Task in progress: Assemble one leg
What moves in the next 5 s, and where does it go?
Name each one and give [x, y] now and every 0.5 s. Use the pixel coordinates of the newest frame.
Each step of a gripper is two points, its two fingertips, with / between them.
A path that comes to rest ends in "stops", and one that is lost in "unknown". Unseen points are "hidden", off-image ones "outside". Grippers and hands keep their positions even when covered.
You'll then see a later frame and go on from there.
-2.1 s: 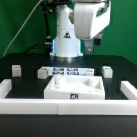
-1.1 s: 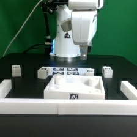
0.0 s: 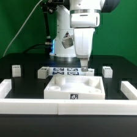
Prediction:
white square tabletop: [75, 88] [75, 88] [75, 88] [74, 89] [74, 89] [73, 89] [79, 90] [85, 91] [95, 92] [102, 92] [102, 92]
gripper: [84, 72]/[85, 68] [83, 76]/[84, 71] [81, 82]/[83, 76] [81, 86]/[82, 80] [81, 84]/[82, 82] [82, 84]/[82, 83] [83, 84]/[83, 83] [84, 84]/[84, 84] [97, 86]/[96, 85] [100, 87]/[99, 85] [101, 89]/[97, 82]

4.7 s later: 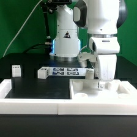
gripper: [101, 88]/[98, 84] [101, 90]/[97, 82] [102, 74]/[99, 69] [102, 69]/[101, 65] [95, 69]/[105, 66] [96, 68]/[113, 66] [97, 69]/[114, 68] [95, 69]/[113, 68] [99, 67]/[117, 67] [100, 70]/[117, 70] [99, 73]/[116, 73]

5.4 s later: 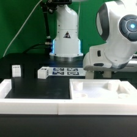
white table leg with tags: [107, 72] [107, 72] [106, 61] [108, 57] [107, 58] [106, 59] [106, 59] [107, 58] [110, 58] [115, 59] [121, 60]
gripper: [102, 73]/[113, 73] [104, 73]/[111, 73] [103, 61]/[111, 61] [105, 57]/[113, 57] [103, 53]/[112, 52] [103, 52]/[112, 52] [104, 50]/[113, 50] [103, 50]/[112, 50] [110, 49]/[119, 48] [110, 49]/[120, 48] [117, 50]/[128, 49]

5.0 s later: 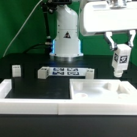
white table leg with tags: [121, 60] [124, 63] [125, 69] [125, 77] [125, 84] stops
gripper: [117, 50]/[128, 49] [119, 52]/[129, 52] [119, 58]/[130, 57] [120, 66]/[130, 65] [119, 73]/[130, 72] [119, 73]/[130, 72] [113, 74]/[136, 72] [114, 62]/outside [112, 69]/[136, 66] [113, 70]/[136, 66] [113, 74]/[136, 70]

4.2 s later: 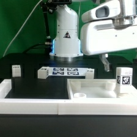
white square tabletop: [100, 92] [100, 92] [100, 92] [100, 92] [102, 91] [103, 92] [103, 92] [103, 92] [103, 92] [102, 92] [101, 91]
white table leg with tags: [124, 83] [124, 83] [124, 83] [124, 83] [127, 83] [126, 84] [126, 84] [126, 84] [127, 84] [127, 84] [125, 84]
gripper: [112, 70]/[135, 66] [113, 71]/[136, 66] [114, 76]/outside [121, 74]/[132, 72] [121, 74]/[133, 73] [119, 75]/[130, 74] [118, 74]/[127, 75] [115, 74]/outside [115, 74]/outside [112, 78]/[135, 75] [119, 77]/[129, 76]

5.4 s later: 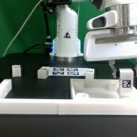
white square tabletop: [102, 92] [103, 92] [102, 92] [102, 91] [101, 91] [101, 91] [101, 91] [102, 91] [102, 91] [101, 90] [100, 90]
white table leg with tags: [126, 85] [125, 84] [126, 84] [126, 85] [126, 85] [126, 85] [126, 85] [126, 85] [125, 85] [124, 85] [124, 85]
gripper: [120, 77]/[132, 77] [123, 77]/[132, 77] [125, 77]/[132, 77] [113, 77]/outside [110, 79]/[136, 79] [114, 78]/[135, 77] [119, 78]/[130, 77] [122, 78]/[134, 78] [125, 79]/[133, 79] [126, 78]/[132, 79] [116, 79]/outside

